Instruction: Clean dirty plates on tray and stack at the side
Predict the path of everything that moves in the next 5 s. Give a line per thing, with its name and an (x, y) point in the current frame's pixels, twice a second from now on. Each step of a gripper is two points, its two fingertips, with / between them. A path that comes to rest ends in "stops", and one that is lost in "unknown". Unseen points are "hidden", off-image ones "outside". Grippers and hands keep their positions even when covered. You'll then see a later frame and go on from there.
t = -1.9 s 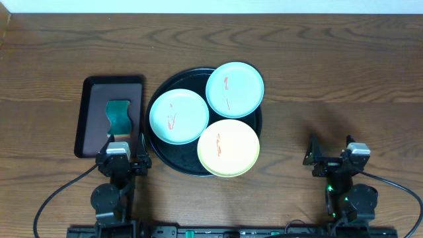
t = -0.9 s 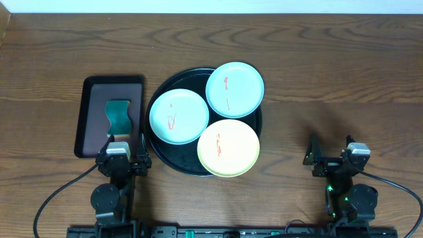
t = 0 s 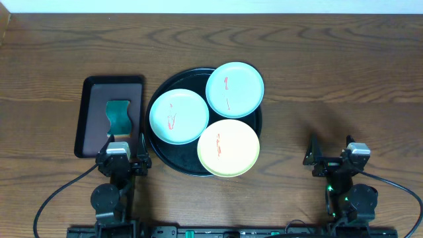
robot's left gripper: (115, 135)/(141, 135) (115, 135)/(141, 135) (115, 135)/(141, 135) (115, 135)/(142, 135) (121, 132)/(147, 134) (111, 105)/(139, 105) (116, 93)/(142, 90) (120, 86)/(144, 83) (99, 94)/(123, 87) (96, 96)/(120, 89) (95, 97)/(120, 90)
robot's right gripper: (313, 134)/(347, 136) (312, 134)/(347, 136) (313, 134)/(347, 136) (314, 133)/(348, 134) (317, 128)/(354, 127) (323, 102)/(363, 101) (315, 68)/(352, 71) (278, 65)/(308, 66) (223, 80)/(251, 78) (211, 107)/(216, 106) (208, 114)/(213, 114)

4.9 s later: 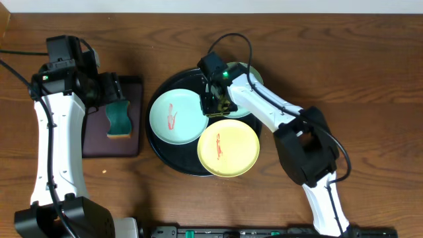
green and yellow sponge: (118, 119) (118, 119) (118, 119) (118, 119) (118, 119) (119, 119) (119, 120) (135, 116) (150, 113) (164, 111) (169, 117)
robot's left gripper: (95, 97)/(120, 90) (96, 99)/(121, 92) (116, 116)/(135, 113) (114, 120)/(129, 117) (114, 118)/(128, 115) (119, 116)/(121, 116) (115, 120)/(127, 117) (119, 120)/(120, 120) (125, 95)/(126, 95) (166, 111)/(168, 110) (180, 113)/(181, 113)

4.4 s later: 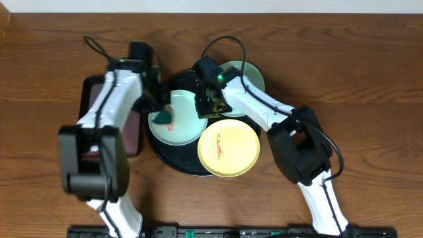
green and yellow sponge: (163, 110) (168, 115) (173, 121) (177, 119) (179, 115) (166, 110) (134, 96) (110, 95) stops
mint green plate: (178, 117) (178, 118) (178, 120) (178, 120) (178, 120) (178, 121) (179, 118) (182, 108) (186, 91) (188, 85) (194, 84)
robot's left gripper: (162, 108)/(164, 107) (177, 113)/(179, 113) (172, 120)/(173, 119) (182, 111)/(184, 111) (166, 122)/(167, 121) (178, 112)/(180, 112) (119, 85)/(121, 85) (105, 90)/(107, 89) stops
robot's right gripper: (206, 114)/(206, 114) (206, 114)/(206, 114) (206, 114)/(206, 114) (206, 114)/(206, 114) (206, 114)/(206, 114) (206, 114)/(206, 114) (206, 112)/(206, 112) (208, 95)/(208, 95) (207, 84)/(207, 84) (211, 83)/(211, 83) (212, 83)/(212, 83)

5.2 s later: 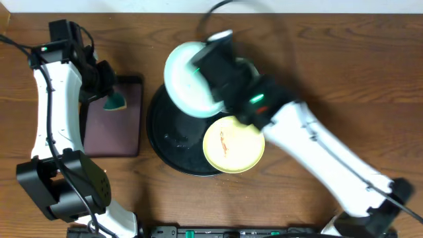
green and yellow sponge: (114, 96) (132, 93) (135, 93) (137, 92) (139, 91) (139, 91) (139, 91) (140, 92) (142, 93) (151, 97) (166, 112)
mint green plate: (198, 79) (278, 70) (288, 87) (298, 103) (307, 116) stops
yellow plate: (233, 144) (233, 144) (233, 144) (233, 144) (233, 144) (233, 144) (230, 145) (204, 135) (192, 133) stops
robot's left gripper: (110, 90)/(111, 90) (129, 88)/(130, 87) (137, 87)/(139, 86) (137, 85)/(139, 85) (137, 85)/(139, 85) (137, 85)/(139, 85) (137, 85)/(139, 85) (137, 85)/(139, 85) (139, 88)/(141, 87) (148, 88)/(150, 88) (164, 108)/(166, 108)
robot's right gripper: (230, 69)/(230, 69) (313, 72)/(313, 72) (335, 111)/(335, 111) (333, 121)/(341, 124) (300, 111)/(310, 113) (258, 130)/(269, 130) (257, 140)/(261, 140) (235, 127)/(235, 127) (217, 124)/(220, 124) (219, 127)/(219, 127) (219, 127)/(219, 127)

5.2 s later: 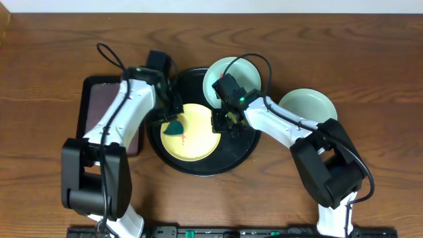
green and yellow sponge: (174, 122) (185, 133) (187, 134) (180, 131) (167, 117) (133, 108) (130, 112) stops
yellow plate: (190, 133) (191, 133) (191, 132) (191, 132) (191, 132) (195, 128) (207, 107) (214, 77) (217, 88) (256, 88) (290, 93)
robot's left gripper: (173, 119)/(174, 118) (186, 130)/(188, 129) (176, 129)/(178, 129) (192, 132)/(194, 132) (163, 105)/(164, 104) (123, 105)/(124, 104) stops
robot's right gripper: (219, 127)/(219, 127) (219, 127)/(219, 127) (219, 127)/(219, 127) (219, 126)/(219, 126) (219, 128)/(219, 128) (222, 121)/(222, 121) (231, 90)/(231, 90) (241, 77)/(241, 77) (241, 87)/(241, 87) (281, 84)/(281, 84) (341, 102)/(341, 102)

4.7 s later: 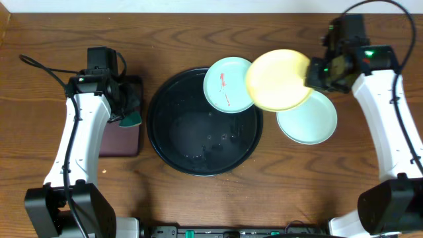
green and yellow sponge: (130, 112) (130, 112) (130, 112) (130, 112) (131, 113) (132, 114) (152, 111) (177, 113) (195, 115) (197, 119) (194, 124)
yellow plate: (280, 80) (297, 102) (307, 116) stops
mint green plate: (232, 85) (232, 85) (232, 85) (232, 85) (227, 90) (223, 96) (204, 112) (200, 116) stops
robot's left gripper: (124, 107)/(125, 107) (124, 107)/(125, 107) (124, 107)/(125, 107) (124, 107)/(125, 107) (124, 107)/(125, 107) (126, 109)/(128, 108) (146, 106)/(148, 105) (177, 103)/(178, 102) (196, 114)/(198, 114) (195, 106)/(196, 106) (197, 123)/(199, 123)
robot's right gripper: (315, 81)/(315, 81) (341, 113)/(341, 113) (323, 96)/(339, 102) (263, 51)/(280, 51) (256, 76)/(261, 75) (249, 89)/(249, 89) (227, 110)/(227, 110) stops

